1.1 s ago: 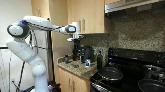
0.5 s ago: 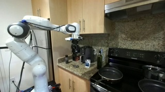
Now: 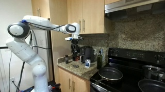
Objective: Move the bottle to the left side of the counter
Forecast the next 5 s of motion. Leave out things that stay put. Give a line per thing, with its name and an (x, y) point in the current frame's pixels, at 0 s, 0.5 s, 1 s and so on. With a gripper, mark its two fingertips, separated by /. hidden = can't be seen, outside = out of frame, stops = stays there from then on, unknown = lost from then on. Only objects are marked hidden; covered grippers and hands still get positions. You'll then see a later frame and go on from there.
gripper: (76, 54)/(72, 53) (78, 56)/(76, 55) (79, 56)/(78, 55) (81, 56)/(82, 55) (83, 55)/(84, 53) (85, 57)/(87, 55) (85, 58)/(88, 55) (86, 59)/(89, 56) (87, 60)/(89, 58) stops

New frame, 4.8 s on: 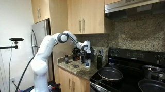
white bottle with blue label: (88, 63) (88, 63) (86, 60) (79, 59) (74, 60) (67, 60) (65, 62) (66, 62) (68, 60) (68, 60) (67, 61)
gripper: (87, 60)/(89, 58) (88, 60)/(89, 58) (85, 56)/(86, 55) (78, 55)/(79, 54) (74, 57)/(75, 55) (68, 57)/(68, 55) (66, 58)/(65, 57) (66, 59)/(65, 57) (68, 58)/(67, 56) (69, 57)/(68, 55) (68, 58)/(66, 57)

